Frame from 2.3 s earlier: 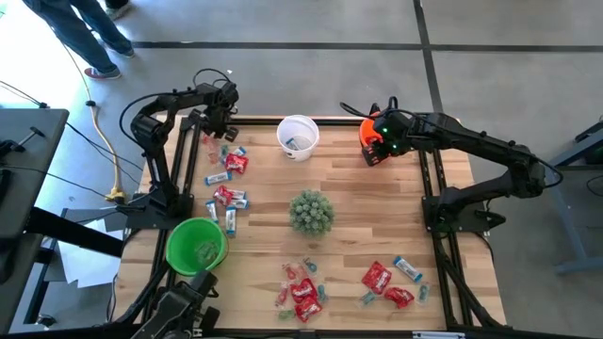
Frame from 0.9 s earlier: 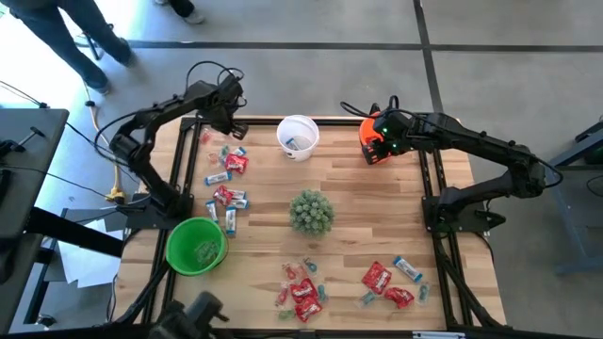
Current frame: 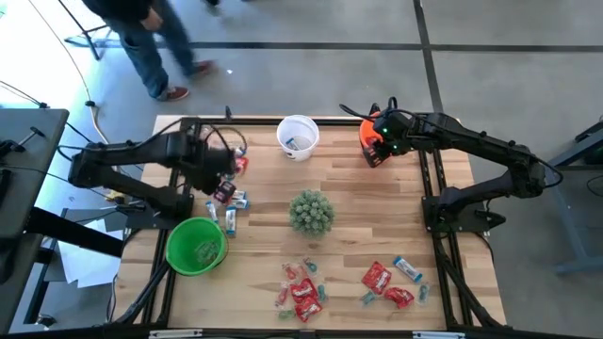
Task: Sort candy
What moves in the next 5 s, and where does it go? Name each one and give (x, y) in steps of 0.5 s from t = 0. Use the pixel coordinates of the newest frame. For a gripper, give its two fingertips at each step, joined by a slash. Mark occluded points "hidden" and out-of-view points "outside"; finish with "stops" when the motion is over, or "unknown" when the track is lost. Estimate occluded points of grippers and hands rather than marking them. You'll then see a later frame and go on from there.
red hard candy in clear wrapper: hidden (200, 235) (200, 249) (205, 253) stops
robot's left gripper: (213, 191)/(213, 191) (198, 227)/(198, 227) (198, 233)/(199, 234) (200, 232)/(203, 236) (214, 223)/(218, 228) (240, 206)/(243, 210) (232, 164)/(236, 168) (205, 155)/(210, 157) (212, 163)/(217, 164) (211, 159)/(215, 159) (210, 159)/(214, 158)

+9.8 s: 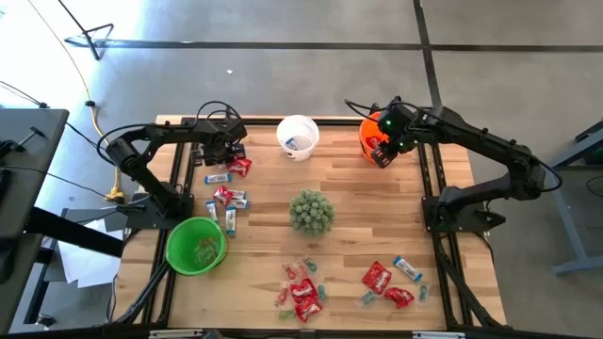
robot's left gripper: (215, 166)/(223, 165) (221, 165)/(222, 165) (226, 162)/(226, 162) (250, 174)/(250, 174) (254, 237)/(254, 237) (197, 251)/(197, 251) (188, 247)/(194, 249) (223, 201)/(230, 204) (217, 152)/(224, 156) (223, 129)/(230, 132) (232, 131)/(238, 135)

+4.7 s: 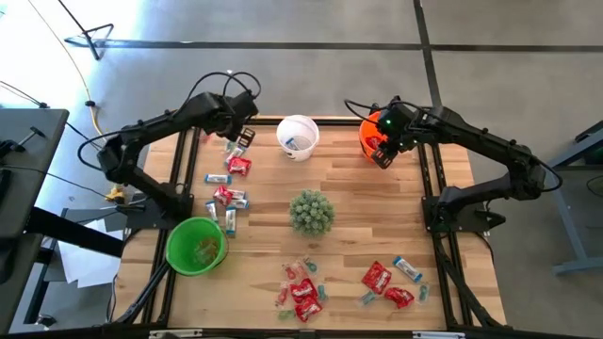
robot's left gripper: (225, 128)/(231, 132) (231, 131)/(237, 134) (223, 147)/(229, 150) (224, 139)/(230, 141) (224, 143)/(230, 145) (228, 147)/(231, 148) (229, 147)/(229, 147) (237, 144)/(237, 144) (243, 196)/(243, 196) (207, 245)/(207, 245) (190, 244)/(193, 245)

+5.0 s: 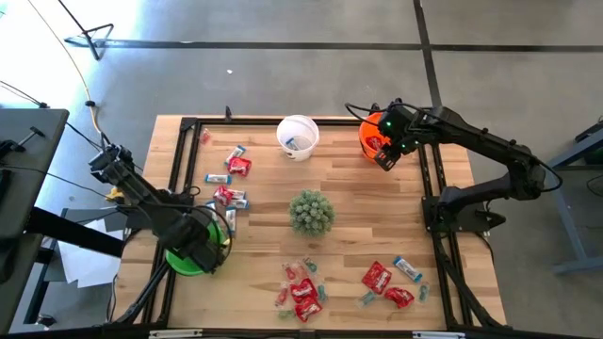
robot's left gripper: (190, 244)/(193, 245) (209, 218)/(216, 222) (215, 163)/(222, 166) (211, 139)/(218, 141) (199, 141)/(206, 142) (217, 139)/(223, 141) (222, 140)/(226, 141) (223, 122)/(226, 123) (208, 126)/(212, 128) (209, 130)/(212, 131) (211, 132)/(214, 133)
robot's right gripper: (385, 153)/(391, 147) (385, 153)/(390, 147) (384, 152)/(390, 146) (382, 150)/(387, 144) (377, 147)/(383, 141) stops

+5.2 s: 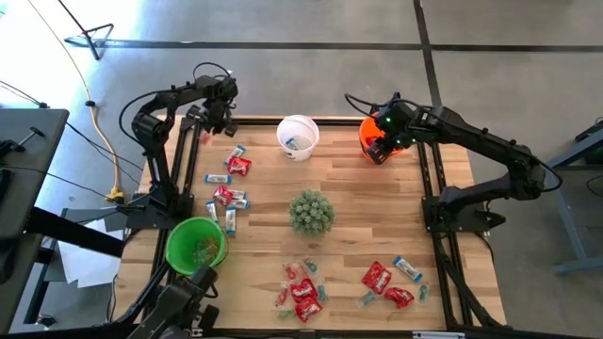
red hard candy in clear wrapper: (204, 137) (204, 137) (204, 137) (204, 137) (203, 138) (201, 140) (206, 140) (219, 140) (229, 139) (231, 137) hidden
robot's left gripper: (210, 134)/(213, 136) (206, 139)/(209, 140) (205, 135)/(208, 137) (205, 135)/(208, 136) (203, 136)/(206, 137) (203, 139)/(205, 140) (207, 139)/(207, 139) (225, 140)/(225, 140) (235, 132)/(235, 132) (234, 141)/(234, 141) (230, 199)/(231, 199)
robot's right gripper: (376, 146)/(382, 140) (377, 147)/(383, 141) (377, 147)/(383, 141) (378, 147)/(384, 142) (382, 151)/(389, 145) stops

